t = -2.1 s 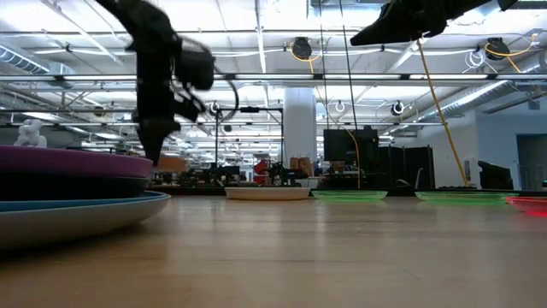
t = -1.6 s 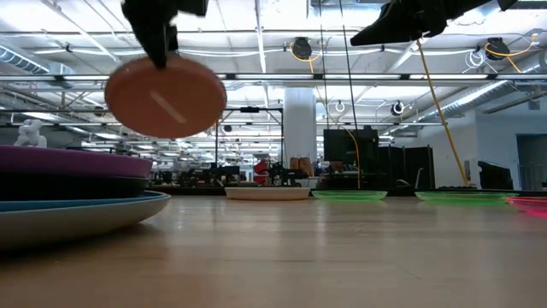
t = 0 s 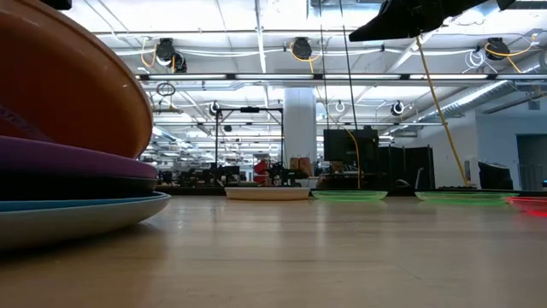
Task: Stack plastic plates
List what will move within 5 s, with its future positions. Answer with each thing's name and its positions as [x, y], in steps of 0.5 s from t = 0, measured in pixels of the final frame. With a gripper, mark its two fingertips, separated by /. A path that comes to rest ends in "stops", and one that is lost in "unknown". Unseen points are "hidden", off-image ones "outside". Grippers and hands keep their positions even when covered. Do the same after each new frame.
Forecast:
robot's left gripper: outside outside outside [139, 72]/[124, 57] [254, 103]/[252, 103] [267, 164]/[270, 165] [267, 195]/[269, 197] [270, 175]/[272, 175] [266, 182]/[266, 181] [270, 181]/[271, 181] [273, 182]/[274, 183]
robot's right gripper: [350, 37]/[349, 37] [350, 37]/[350, 37] [350, 37]/[349, 37] [350, 37]/[349, 37] [350, 37]/[349, 37] [351, 42]/[351, 42] [353, 45]/[352, 45] [353, 45]/[352, 45] [353, 46]/[353, 46] [368, 73]/[367, 73] [377, 70]/[377, 69]

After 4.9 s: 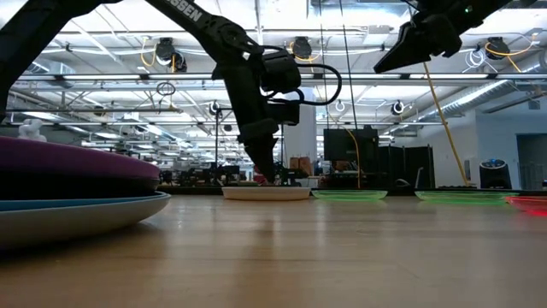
peach plastic plate: [266, 193] [266, 193] [265, 193] [253, 162] [221, 108] [127, 72] [68, 75] [71, 80] [73, 81] [89, 136] [157, 188]
robot's left gripper: [273, 180]/[274, 181] [272, 200]/[273, 202] [271, 203]/[272, 204] [263, 172]/[263, 172] [221, 80]/[221, 79] [93, 10]/[89, 6] outside outside outside [60, 9]/outside [124, 37]/[112, 20]

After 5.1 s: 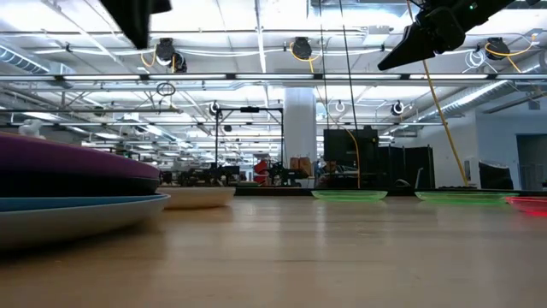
peach plastic plate: [174, 198] [174, 198] [174, 198] [176, 196] [179, 195] [175, 199] [174, 198] [174, 198] [211, 194] [208, 114] [142, 45]
robot's left gripper: [146, 46]/[136, 33] [210, 76]/[214, 73] [233, 128]/[243, 128] [232, 177]/[242, 179] [240, 188]/[249, 191] [235, 189]/[245, 192] [235, 190]/[244, 193] [237, 201]/[244, 204] [237, 196]/[237, 197] [213, 102]/[213, 102] [123, 11]/[122, 10]

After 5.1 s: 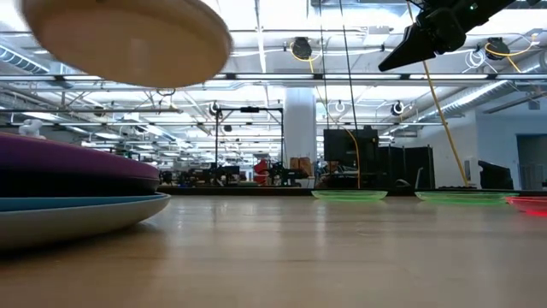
peach plastic plate: [126, 32] [85, 65] [62, 91] [52, 111] [42, 121] [39, 146] [38, 152] stops
robot's left gripper: outside [41, 40]/[39, 39] outside outside outside outside [34, 65]/[1, 61] [141, 32]/[131, 31] outside [173, 13]/[171, 13] [122, 108]/[119, 111]

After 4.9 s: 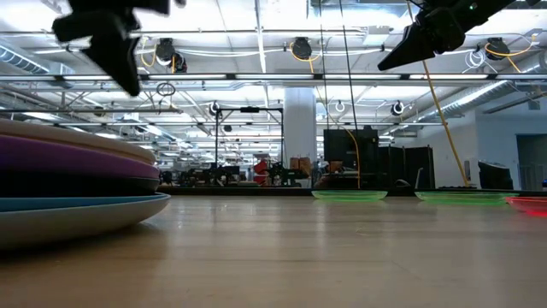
translucent pink plate: hidden hidden hidden hidden hidden hidden hidden hidden [131, 132] [125, 48] [76, 67]
robot's left gripper: [141, 92]/[139, 95] [95, 156]/[87, 157] [87, 178]/[76, 177] [92, 191]/[82, 191] [85, 203]/[73, 203] [91, 204]/[83, 204] [89, 199]/[88, 199] [107, 172]/[107, 172] [146, 116]/[146, 116] [158, 59]/[158, 59] [111, 59]/[111, 59]

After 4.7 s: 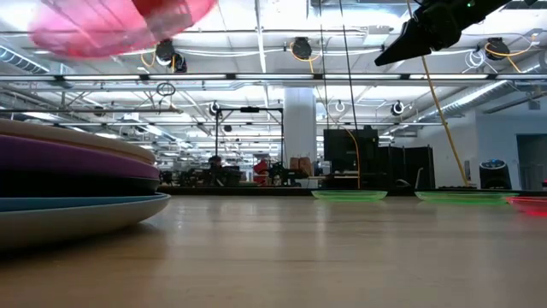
translucent pink plate: [123, 15] [44, 102] hidden hidden hidden hidden hidden hidden hidden hidden hidden
robot's left gripper: [162, 38]/[162, 38] [82, 81]/[82, 81] [83, 100]/[78, 98] [145, 100]/[140, 100] [196, 29]/[193, 28] [177, 54]/[175, 55] [173, 35]/[173, 35] [155, 58]/[155, 59] stops
robot's right gripper: [376, 62]/[376, 62] [376, 62]/[376, 62] [376, 63]/[376, 63] [376, 63]/[376, 63] [365, 48]/[365, 49] [338, 54]/[339, 55] [324, 110]/[326, 111] [340, 177]/[340, 176] [335, 197]/[339, 191] [338, 204]/[340, 201] [331, 196]/[331, 196]

